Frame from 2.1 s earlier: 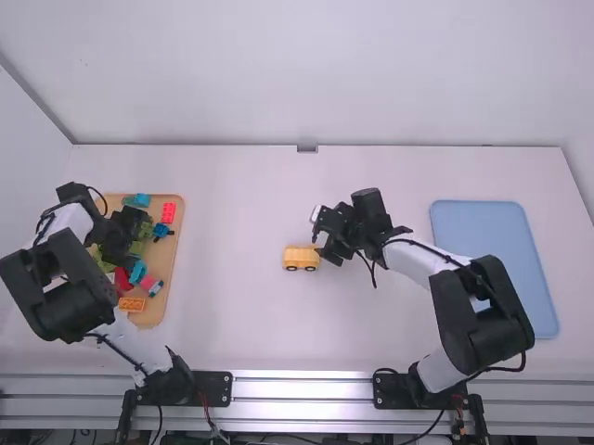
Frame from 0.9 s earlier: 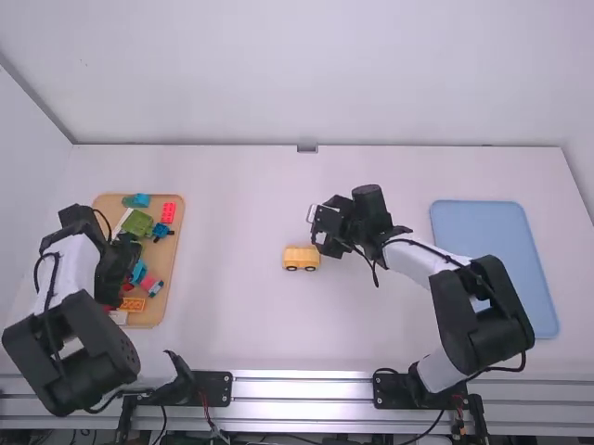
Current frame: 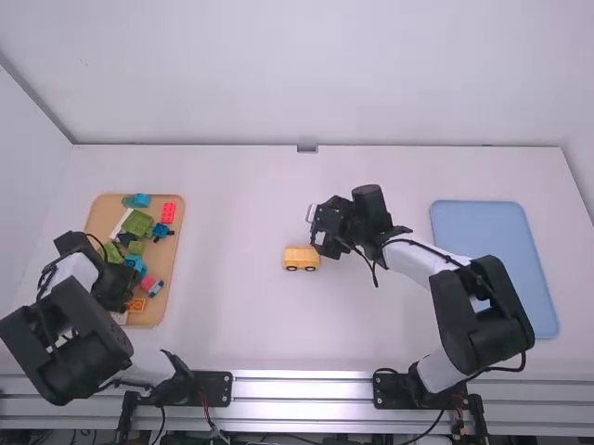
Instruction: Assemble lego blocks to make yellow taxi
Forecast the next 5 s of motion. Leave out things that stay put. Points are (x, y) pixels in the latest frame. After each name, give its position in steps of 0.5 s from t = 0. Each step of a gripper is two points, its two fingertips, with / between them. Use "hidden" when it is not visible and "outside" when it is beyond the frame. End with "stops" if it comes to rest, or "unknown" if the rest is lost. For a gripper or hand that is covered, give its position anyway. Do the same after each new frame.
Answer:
yellow lego roof brick: (132, 304) (132, 304) (132, 304) hidden hidden hidden hidden (172, 202) (231, 203) (279, 204) (285, 206)
robot's left gripper: (127, 305)/(135, 285) (134, 303)/(141, 284) (134, 318)/(141, 298) (134, 314)/(141, 294) (138, 311)/(143, 297) (140, 305)/(143, 296) (126, 264)/(129, 255) (201, 195)/(207, 194) (271, 199)/(273, 206) (281, 206)/(281, 214) (288, 209)/(287, 217)
robot's right gripper: (312, 242)/(322, 206) (311, 242)/(322, 207) (311, 242)/(322, 207) (311, 242)/(322, 207) (311, 242)/(322, 207) (311, 242)/(322, 207) (296, 219)/(313, 185) (286, 208)/(298, 175) (297, 207)/(301, 175) (283, 210)/(286, 186) (279, 210)/(281, 194)

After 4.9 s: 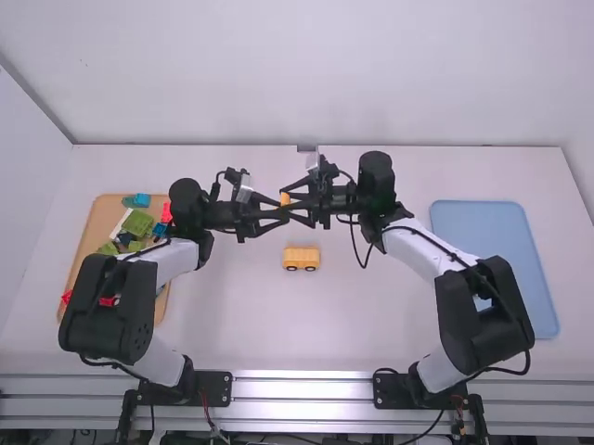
yellow lego roof brick: (285, 206) (285, 206) (285, 206) (293, 205) (295, 204) (267, 230) (264, 248) (263, 259) stops
robot's left gripper: (287, 209)/(287, 217) (287, 208)/(288, 216) (287, 208)/(288, 216) (281, 190)/(289, 216) (212, 195)/(231, 196) (150, 193)/(189, 191) (133, 217)/(176, 210) (134, 216)/(177, 208) (137, 215)/(179, 208) (133, 217)/(175, 208) (169, 200)/(208, 214)
robot's right gripper: (279, 209)/(281, 193) (284, 210)/(285, 195) (284, 208)/(285, 198) (287, 200)/(289, 192) (294, 203)/(300, 196) (261, 227)/(266, 219) (253, 260)/(255, 251) (256, 260)/(257, 251) (256, 261)/(257, 250) (254, 267)/(259, 233) (281, 213)/(299, 180)

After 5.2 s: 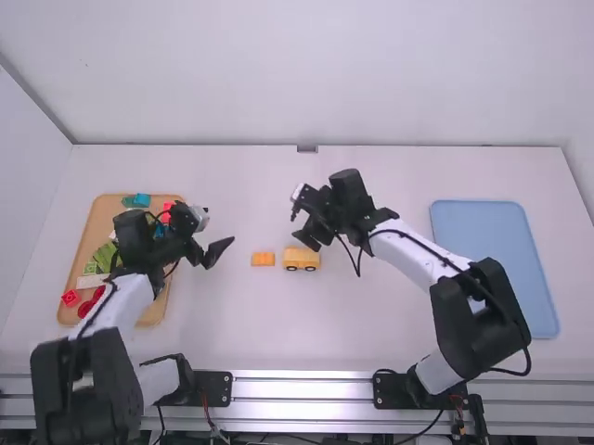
yellow lego roof brick: (264, 259) (264, 259) (264, 259) (264, 259) (266, 257) (269, 253) (275, 251) (288, 251) (296, 246) (295, 249) (298, 250)
robot's left gripper: (209, 210)/(233, 238) (250, 231)/(256, 263) (264, 244)/(264, 274) (261, 250)/(262, 265) (264, 254)/(264, 264) (264, 249)/(264, 259) (273, 248)/(272, 259) (289, 246)/(288, 256) (293, 241)/(293, 250) (294, 247)/(295, 256) (295, 246)/(296, 255)
robot's right gripper: (294, 233)/(311, 200) (320, 264)/(330, 231) (314, 272)/(322, 238) (313, 272)/(321, 237) (314, 271)/(322, 236) (308, 275)/(314, 240) (300, 274)/(304, 243) (301, 268)/(303, 251) stops

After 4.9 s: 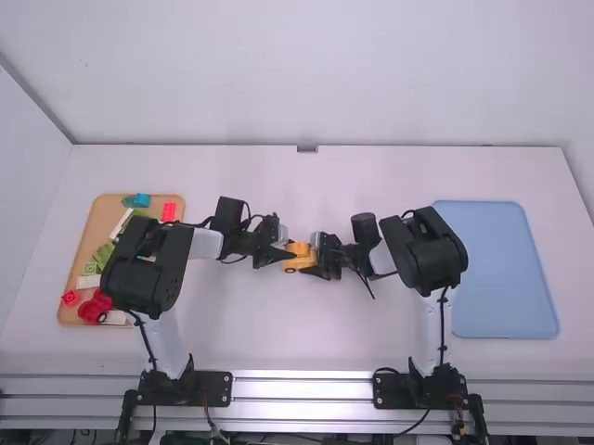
robot's left gripper: (295, 245)/(296, 255) (294, 250)/(295, 259) (300, 249)/(300, 258) (301, 249)/(301, 258) (301, 249)/(301, 258) (303, 248)/(302, 257) (305, 248)/(304, 258) (305, 247)/(304, 257) (314, 251)/(312, 266) (310, 250)/(308, 265) (295, 234)/(293, 267)

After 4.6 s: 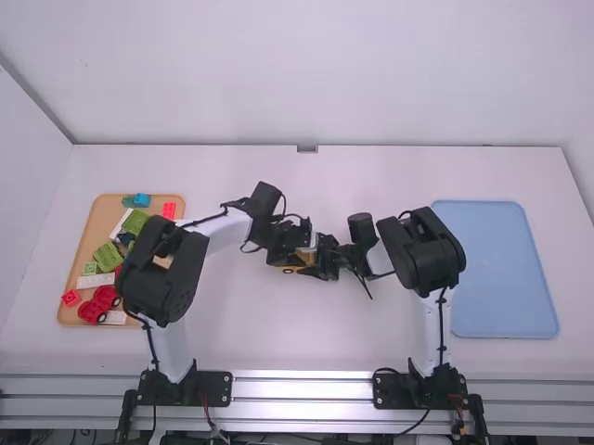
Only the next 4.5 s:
yellow lego roof brick: (297, 254) (296, 254) (313, 231) (403, 204) hidden hidden hidden (484, 271) stops
yellow wheeled lego car body: (297, 261) (297, 261) (311, 237) (399, 210) hidden hidden hidden (479, 273) stops
robot's left gripper: (308, 249)/(306, 265) (290, 233)/(289, 266) (244, 193)/(264, 219) (233, 189)/(259, 208) (229, 183)/(256, 203) (229, 184)/(256, 203) (221, 182)/(251, 196) (185, 175)/(225, 186) (181, 196)/(219, 203) (180, 234)/(203, 236)
robot's right gripper: (299, 269)/(300, 250) (299, 269)/(300, 250) (299, 251)/(304, 233) (391, 219)/(409, 214) (476, 251)/(498, 261) (466, 262)/(500, 278) (454, 244)/(495, 256) (408, 220)/(452, 220) (405, 214)/(445, 214) (419, 231)/(444, 232)

